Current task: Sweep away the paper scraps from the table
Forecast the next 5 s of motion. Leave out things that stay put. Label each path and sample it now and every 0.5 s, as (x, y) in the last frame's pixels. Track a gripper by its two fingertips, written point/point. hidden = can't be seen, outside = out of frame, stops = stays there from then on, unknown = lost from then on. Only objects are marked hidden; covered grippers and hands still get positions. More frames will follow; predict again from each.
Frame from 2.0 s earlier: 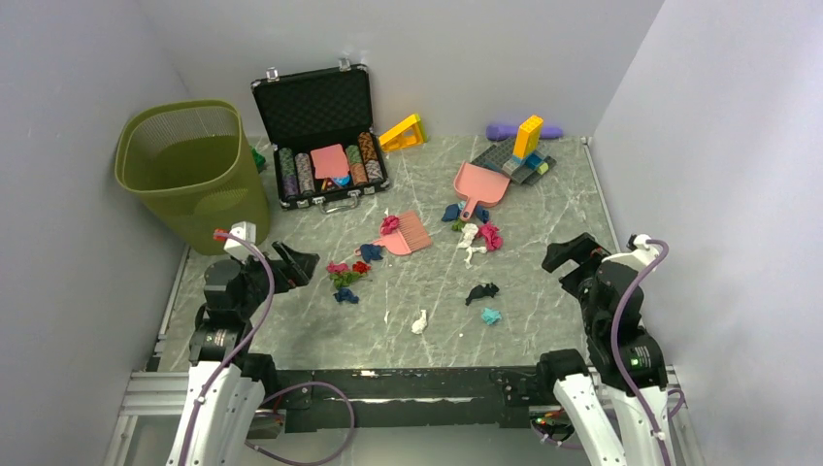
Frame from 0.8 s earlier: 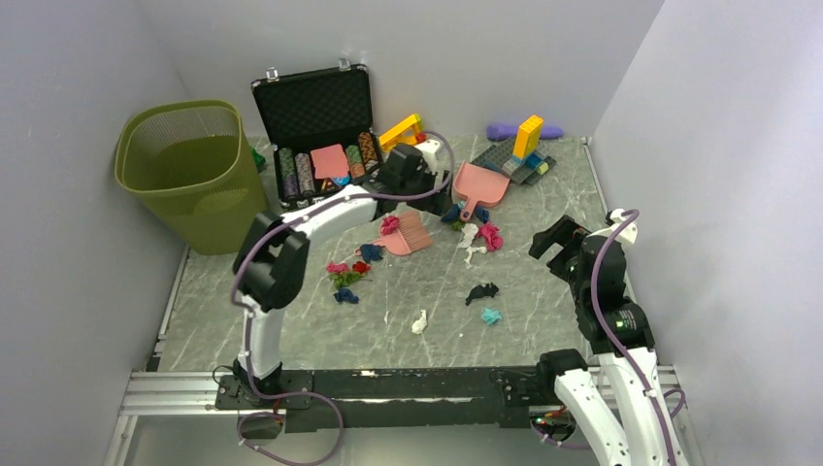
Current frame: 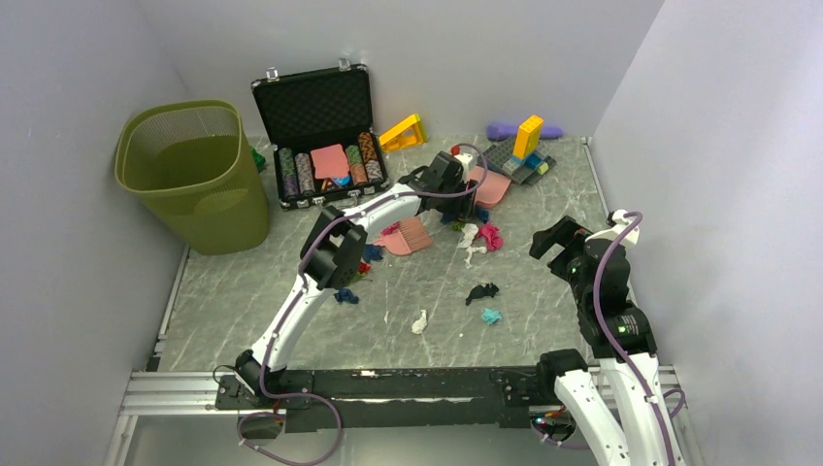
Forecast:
pink dustpan: (485, 189) (485, 180) (453, 176) (372, 209) (307, 247) (295, 262) stops
pink hand brush: (404, 236) (404, 236) (404, 236) (404, 236) (404, 236) (404, 236) (404, 236) (404, 235) (406, 234) (420, 242) (437, 248)
magenta paper scrap: (390, 225) (390, 225) (390, 225) (390, 225) (390, 225) hidden hidden hidden hidden (408, 231) (427, 241)
dark blue paper scrap: (372, 252) (372, 252) (372, 252) (372, 252) (372, 252) (372, 252) (372, 252) (372, 252) (372, 254) (379, 262) (386, 266)
robot's left gripper: (455, 210)/(473, 216) (454, 215)/(462, 218) (440, 197)/(449, 201) (346, 238)/(356, 239) (296, 290)/(306, 287) (284, 293)/(313, 283) (279, 274)/(309, 262) (272, 276)/(303, 265) stops
robot's right gripper: (537, 233)/(571, 253) (536, 233)/(570, 253) (521, 236)/(555, 253) (501, 242)/(532, 260) (464, 246)/(496, 264) (413, 233)/(443, 253) (383, 234)/(407, 254) (377, 234)/(396, 252) (399, 239)/(414, 256) (430, 253)/(431, 254) (465, 257)/(465, 257)

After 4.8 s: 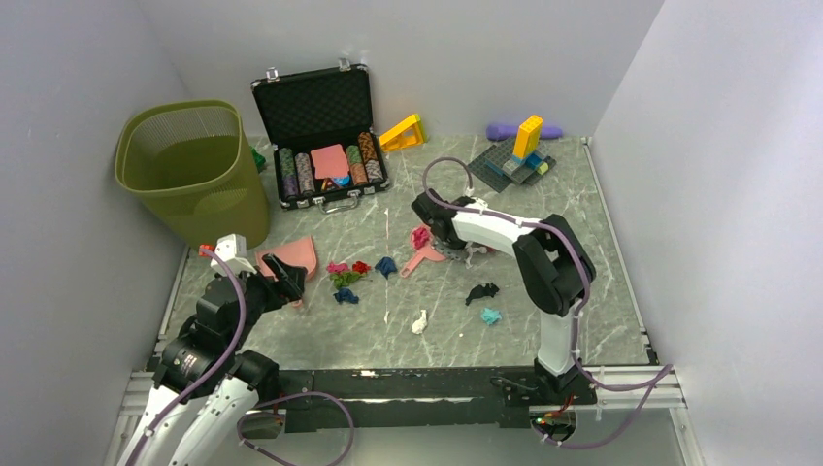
pink hand brush: (431, 246) (449, 252) (450, 254) (450, 254) (444, 260) (424, 264) (418, 265) (422, 258) (416, 242) (406, 224) (409, 216)
magenta paper scrap: (420, 237) (440, 251) hidden hidden hidden (422, 268) (417, 270) (436, 259) (452, 250) stops
robot's left gripper: (274, 277)/(304, 268) (280, 275)/(311, 269) (282, 274)/(313, 269) (283, 273)/(314, 268) (307, 271)/(336, 271) (358, 266)/(383, 262) (394, 263)/(409, 252) (414, 248)/(414, 248) (403, 220)/(403, 220) (390, 214)/(390, 214) (390, 205)/(390, 205)
robot's right gripper: (452, 255)/(452, 255) (462, 253)/(480, 253) (431, 260)/(449, 262) (440, 273)/(454, 277) (442, 281)/(448, 282) (439, 288)/(445, 286) (433, 289)/(439, 287) (420, 295)/(452, 285) (436, 270)/(464, 270) (432, 261)/(445, 265) (430, 249)/(432, 251)

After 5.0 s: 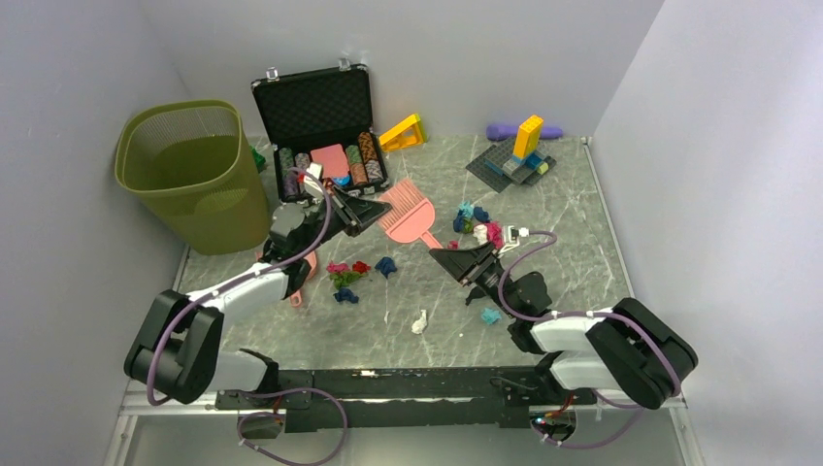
pink dustpan: (292, 265) (292, 265) (292, 265) (292, 265) (292, 265) (292, 265) (292, 265) (297, 262) (313, 249) (283, 224) (279, 220)
pink hand brush: (409, 215) (411, 215) (411, 215) (413, 213) hidden hidden (515, 246) (496, 235) (455, 234) (365, 268) (374, 264)
green paper scrap: (345, 279) (345, 279) (345, 279) (345, 279) (345, 279) (345, 279) (345, 279) (345, 279) (345, 279) hidden (415, 279)
dark blue paper scrap: (346, 296) (346, 296) (346, 296) (346, 296) (346, 296) (346, 296) (346, 296) (346, 296) (346, 296) (346, 296) (376, 289)
dark blue paper scrap: (386, 266) (386, 266) (386, 266) (386, 266) (386, 266) (386, 266) (386, 266) (386, 266) (386, 266) hidden (409, 260)
robot's left gripper: (390, 205)/(390, 205) (394, 207)/(394, 207) (394, 206)/(394, 206) (393, 207)/(393, 207) (350, 215)/(361, 204) (271, 262)/(304, 244) (272, 307)/(302, 289) (294, 300)/(305, 294) (321, 287)/(330, 285) (285, 260)/(295, 256) (275, 265)/(285, 261)
robot's right gripper: (430, 249)/(432, 250) (429, 247)/(430, 250) (431, 245)/(431, 247) (434, 243)/(434, 243) (454, 230)/(455, 231) (504, 228)/(506, 229) (521, 246)/(524, 246) (504, 234)/(506, 234) (474, 243)/(476, 243) (378, 269)/(380, 268) (359, 262)/(361, 262)

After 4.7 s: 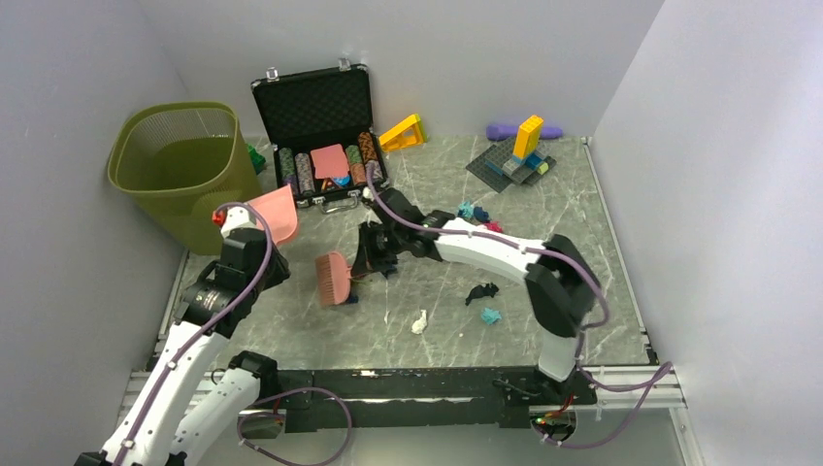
pink dustpan: (273, 219) (284, 220) (306, 226) (317, 229) (331, 235) (346, 242) (351, 244) (363, 257) (349, 256) (332, 251) (351, 267)
pink hand brush: (336, 278) (408, 251) (399, 276) (413, 289) (463, 262) (509, 283) (496, 313) (463, 264) (424, 250) (400, 281) (433, 255)
black paper scrap: (482, 292) (482, 292) (482, 292) (482, 292) (482, 292) (482, 292) (478, 290) (445, 267) (436, 267) (439, 273) (463, 268)
light blue paper scrap: (490, 315) (490, 315) (490, 315) (490, 315) (490, 315) (490, 315) (478, 313) (426, 297) (410, 292) (410, 292) hidden
white paper scrap: (419, 322) (419, 322) (419, 322) hidden (469, 279) (469, 279) (469, 278) hidden (437, 259) (441, 257) hidden
magenta paper scrap: hidden (453, 250) hidden (472, 256) (471, 255) stops
green paper scrap: hidden (415, 279) hidden hidden (446, 255) (446, 255) (446, 255) (439, 248) hidden hidden hidden
dark blue paper scrap: (346, 296) (402, 282) hidden hidden (446, 243) (446, 243) (446, 243) (430, 225) (424, 219) hidden (424, 219)
dark blue paper scrap: (386, 266) (430, 254) hidden hidden (454, 243) (454, 243) (454, 243) hidden hidden hidden hidden
robot's left gripper: (274, 265)/(284, 261) (283, 264)/(293, 261) (305, 270)/(315, 268) (312, 269)/(321, 267) (321, 276)/(330, 274) (338, 281)/(347, 280) (339, 282)/(348, 282) (342, 290)/(351, 291) (341, 297)/(350, 300) (301, 290)/(312, 291) (320, 300)/(330, 302)
robot's right gripper: (354, 272)/(355, 272) (418, 248)/(419, 248) (438, 248)/(439, 248) (423, 313)/(425, 312) (465, 247)/(467, 246) (523, 270)/(525, 270) (501, 309)/(504, 310) (458, 251)/(460, 251) (466, 235)/(468, 235) (403, 284)/(404, 284) (438, 247)/(440, 247)

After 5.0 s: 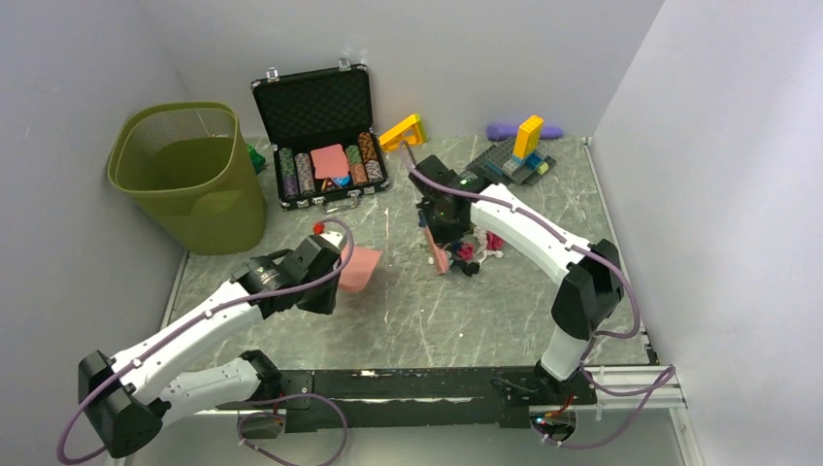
pink dustpan: (354, 269) (393, 311) (415, 312) (418, 300) (420, 291) (420, 287) (427, 284) (411, 259) (347, 197) (260, 138) (229, 120)
pink hand brush: (437, 250) (470, 194) (500, 217) (484, 233) (435, 254) (460, 235) (473, 214) (468, 206) (464, 203) (453, 205) (444, 206)
black paper scrap: (465, 268) (472, 268) (472, 268) (466, 274) (457, 287) (456, 284) (454, 282) (444, 279) stops
light blue paper scrap: hidden (455, 264) (455, 264) (450, 268) (423, 299) (416, 296) (418, 292) (399, 266) (339, 212) (259, 150) (219, 137)
white paper scrap: hidden (445, 255) (445, 255) (442, 256) hidden (417, 259) hidden hidden hidden hidden hidden
magenta paper scrap: (465, 252) (471, 251) (471, 251) (463, 258) (435, 291) hidden (444, 260) (448, 254) stops
pink paper scrap: hidden (442, 232) (442, 232) (437, 234) (391, 239) (378, 242) (373, 243) hidden (373, 243) stops
red paper scrap: hidden (444, 219) (444, 219) (437, 220) (411, 224) stops
green paper scrap: hidden (440, 245) (440, 245) (439, 245) hidden hidden hidden hidden (401, 246) stops
dark blue paper scrap: (424, 219) (424, 219) (424, 219) (424, 219) (407, 214) stops
dark blue paper scrap: hidden (457, 241) (457, 241) (451, 241) (404, 231) (400, 235) hidden hidden (399, 237) stops
large magenta paper scrap: (494, 236) (494, 236) (494, 236) (478, 246) (433, 276) (428, 279) (432, 276) (414, 250) (347, 190) (259, 128) (211, 119)
white paper scrap: (481, 234) (481, 234) (481, 234) (465, 244) hidden hidden hidden (391, 241) (332, 196) (248, 141) (208, 129)
twisted white paper scrap: (489, 254) (489, 254) (489, 254) (481, 261) (465, 274) stops
light blue paper scrap: hidden hidden (465, 209) hidden hidden (432, 207) (432, 207) (432, 207) (432, 207) (432, 207) hidden
dark blue paper scrap: hidden (459, 223) (459, 223) hidden hidden (426, 245) (426, 245) hidden (426, 245) stops
robot's left gripper: (323, 302)/(333, 304) (356, 330)/(364, 336) (375, 326)/(382, 333) (379, 317)/(386, 323) (380, 309)/(388, 316) (375, 304)/(383, 311) (381, 306)/(388, 312) (372, 287)/(381, 292) (315, 245)/(325, 248) (245, 176)/(257, 175) (238, 164)/(243, 157)
robot's right gripper: (443, 245)/(444, 244) (480, 200)/(482, 200) (506, 208)/(508, 207) (471, 231)/(472, 230) (436, 250)/(438, 248) (454, 246)/(456, 245) (492, 220)/(494, 220) (483, 222)/(485, 221) (483, 218)/(485, 218) (471, 219)/(473, 219) (464, 219)/(466, 219)

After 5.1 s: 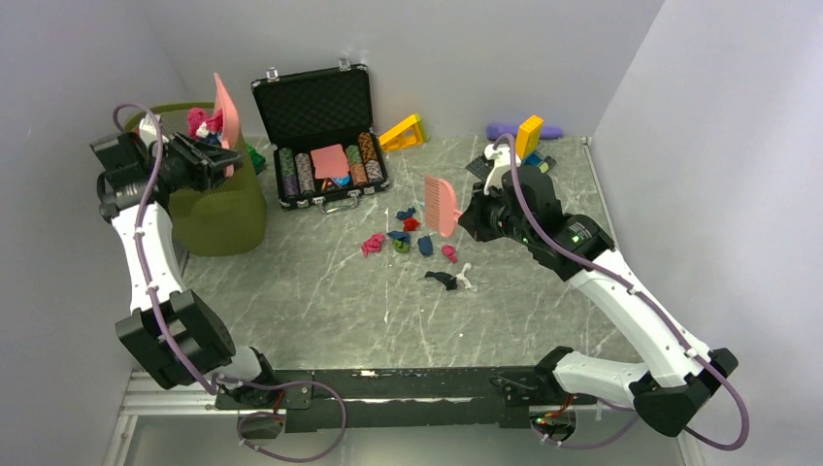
pink dustpan: (226, 118) (203, 98) (236, 85) (264, 123) (249, 161) (275, 166) (298, 171) (326, 184) (359, 204) (384, 240) (396, 278)
pink hand brush: (442, 206) (441, 208) (439, 208) (418, 214) (381, 229) (389, 231) (425, 212) (440, 209) (456, 217) (495, 208) (510, 211)
pink paper scrap: (373, 243) (373, 243) (373, 243) (373, 243) hidden hidden (424, 248) stops
red paper scrap: (410, 224) (410, 224) (410, 224) hidden hidden hidden (441, 229) (441, 229) (445, 233) stops
green paper scrap: (401, 246) (401, 246) (401, 246) (401, 246) (401, 246) (403, 246) (429, 255) (437, 257) stops
dark blue paper scrap: (406, 214) (406, 214) (406, 214) hidden (406, 214) hidden (440, 239) stops
dark blue paper scrap: (399, 237) (399, 237) (399, 237) hidden hidden (406, 238) (435, 244) (445, 246) stops
large magenta paper scrap: (202, 122) (205, 179) hidden hidden hidden hidden hidden (206, 202) stops
light blue paper scrap: hidden hidden hidden (432, 207) hidden hidden hidden hidden hidden (471, 223) (471, 223)
dark blue paper scrap: (426, 245) (426, 245) (426, 245) (426, 245) (426, 245) (426, 245) (442, 249) stops
robot's left gripper: (241, 161)/(242, 154) (226, 141)/(222, 133) (266, 130)/(265, 124) (272, 180)/(281, 176) (261, 214)/(271, 210) (285, 219)/(294, 216) (302, 221)/(310, 220) (322, 232)/(330, 232) (340, 246)/(348, 248) (358, 268)/(366, 274) (352, 305)/(360, 312)
robot's right gripper: (462, 219)/(464, 218) (460, 219)/(462, 219) (458, 219)/(460, 219) (443, 222)/(444, 222) (397, 233)/(399, 234) (390, 227)/(392, 228) (446, 229)/(447, 230) (453, 197)/(454, 199) (466, 227)/(467, 228) (499, 200)/(500, 201) (513, 207)/(515, 207)

